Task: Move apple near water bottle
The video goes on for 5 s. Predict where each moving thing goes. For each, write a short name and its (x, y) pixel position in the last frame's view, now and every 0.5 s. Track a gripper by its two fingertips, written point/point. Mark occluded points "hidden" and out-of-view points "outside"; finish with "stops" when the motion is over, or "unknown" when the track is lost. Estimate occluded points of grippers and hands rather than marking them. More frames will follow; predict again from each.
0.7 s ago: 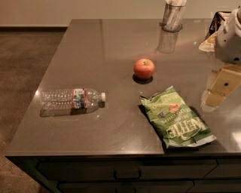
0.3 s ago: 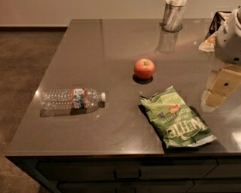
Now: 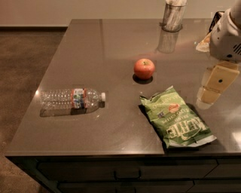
red apple: (144, 69) (144, 69) (144, 69) (144, 69) (144, 69) (143, 68) (133, 66) (118, 65) (104, 68) (101, 74) (99, 75)
robot gripper: (201, 106)/(197, 48) (183, 93)/(189, 46) (164, 85)/(175, 46) (147, 81)/(160, 48) (140, 79)/(151, 53) (138, 75)/(146, 58) (130, 73)/(132, 57) (119, 73)/(114, 55) (109, 77)/(98, 58) (106, 82)/(94, 64) (105, 84)/(91, 66)

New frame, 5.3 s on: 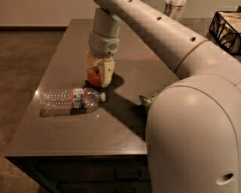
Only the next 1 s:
robot gripper: (104, 85)/(88, 67) (105, 86)/(85, 66) (106, 87)/(78, 61)

